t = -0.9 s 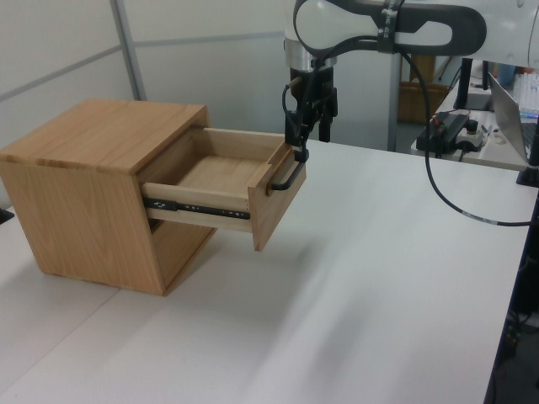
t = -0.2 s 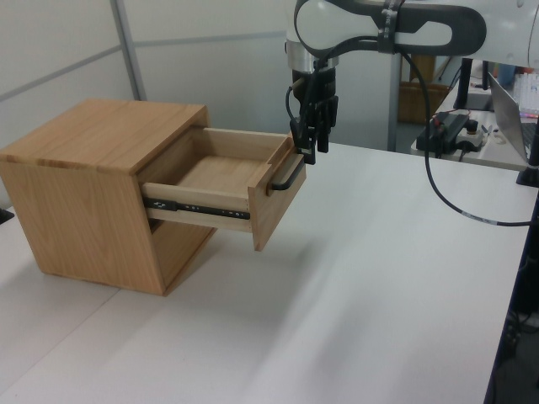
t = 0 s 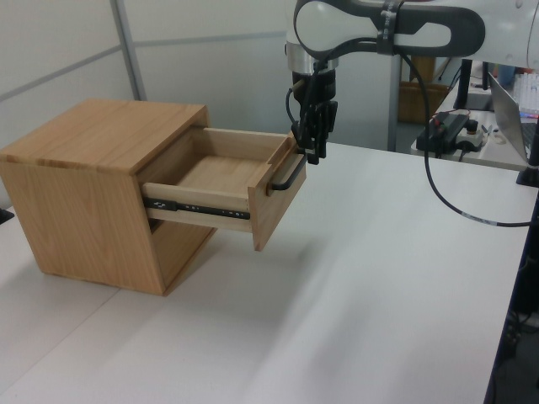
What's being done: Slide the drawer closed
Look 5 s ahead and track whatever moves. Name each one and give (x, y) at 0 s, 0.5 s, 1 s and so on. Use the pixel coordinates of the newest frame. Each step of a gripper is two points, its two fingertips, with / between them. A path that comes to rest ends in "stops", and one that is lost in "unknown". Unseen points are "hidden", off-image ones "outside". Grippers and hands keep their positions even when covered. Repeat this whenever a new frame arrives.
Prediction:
wooden drawer with black handle: (229, 180) (229, 180) (220, 179) (194, 175) (169, 172) (152, 169) (139, 168) (132, 167) stops
gripper: (319, 158)/(311, 166) (317, 177)/(316, 177) (297, 188)/(296, 189) (262, 188)/(262, 189) (231, 186)/(231, 186) (211, 188)/(211, 188) (194, 180)/(194, 180) (186, 177)/(186, 177) (215, 185)/(214, 185) (256, 183)/(256, 183) (285, 171)/(279, 176)

